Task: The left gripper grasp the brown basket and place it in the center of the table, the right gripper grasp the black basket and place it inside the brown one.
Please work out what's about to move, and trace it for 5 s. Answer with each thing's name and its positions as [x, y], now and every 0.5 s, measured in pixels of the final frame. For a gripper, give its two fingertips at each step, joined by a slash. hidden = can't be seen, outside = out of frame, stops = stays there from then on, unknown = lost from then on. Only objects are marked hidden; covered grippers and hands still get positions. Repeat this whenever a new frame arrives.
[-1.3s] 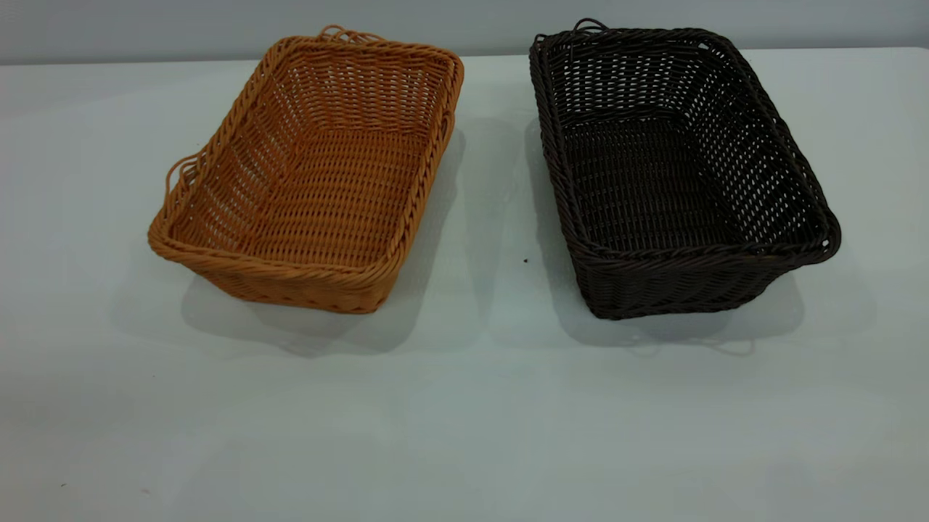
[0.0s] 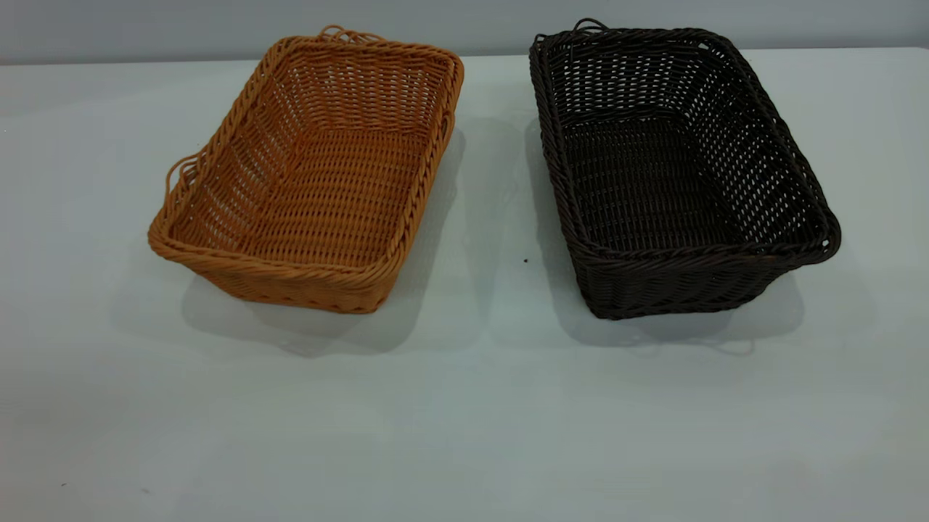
brown wicker basket: [316, 175] [316, 175] [316, 175] [316, 175] [316, 175] [316, 175] [316, 175] [322, 174] [327, 192] [366, 223] [412, 256]
black wicker basket: [674, 173] [674, 173] [674, 173] [674, 173] [672, 172] [671, 171] [671, 171] [661, 163] [660, 51] [660, 24] [660, 18]
robot's left gripper: outside outside outside outside outside outside [194, 129]/[240, 133] [239, 182]/[257, 184] [252, 170]/[258, 172] [394, 174]/[394, 181] [432, 181]/[430, 195]
robot's right gripper: outside outside [871, 126]/[928, 138] [589, 196]/[639, 269] [627, 233]/[659, 298] [683, 227]/[709, 286] [684, 229]/[712, 288] [696, 245]/[709, 272] [715, 153]/[719, 162] [775, 29]/[782, 36] [802, 31]/[809, 38]

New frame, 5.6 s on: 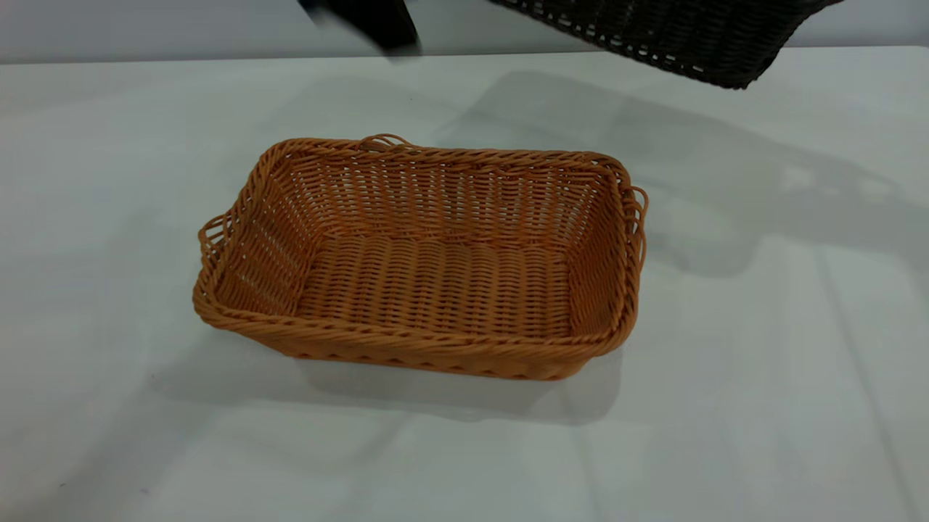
brown wicker basket: [422, 260] [422, 260] [422, 260] [423, 260] [427, 262] [438, 266] stops
black wicker basket: [649, 0] [402, 92] [373, 151] [409, 186] [434, 207] [446, 207] stops
robot's left gripper: outside/[410, 41] outside outside outside outside outside outside outside outside outside outside
robot's right gripper: outside [598, 88]/[608, 93] [559, 148]/[569, 152] [607, 171]/[617, 173] [614, 177]/[624, 179] [626, 170]/[660, 171] outside outside outside outside outside

